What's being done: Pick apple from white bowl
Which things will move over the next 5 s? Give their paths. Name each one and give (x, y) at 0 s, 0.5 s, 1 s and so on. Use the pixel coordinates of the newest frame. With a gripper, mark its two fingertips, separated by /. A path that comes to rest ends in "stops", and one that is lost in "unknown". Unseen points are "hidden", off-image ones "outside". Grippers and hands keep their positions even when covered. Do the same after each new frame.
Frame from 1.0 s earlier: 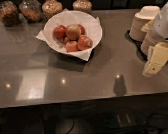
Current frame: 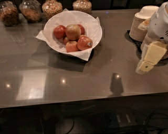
robot gripper with yellow fingers: (139, 72)/(139, 27) (122, 66)/(128, 25) (104, 57)/(117, 22) (93, 51)/(107, 20) (84, 46)/(99, 17) (78, 43)/(93, 16) (73, 42)/(87, 16) (70, 42)/(84, 18) (67, 43)/(81, 19) (67, 42)/(80, 21) (68, 38)/(77, 25)

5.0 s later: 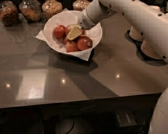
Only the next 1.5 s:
red-green apple: (73, 32) (73, 32) (75, 30) (77, 26)
robot gripper with yellow fingers: (68, 38)/(77, 25) (69, 38)/(77, 25) (70, 37)/(78, 23) (73, 34)/(81, 19)

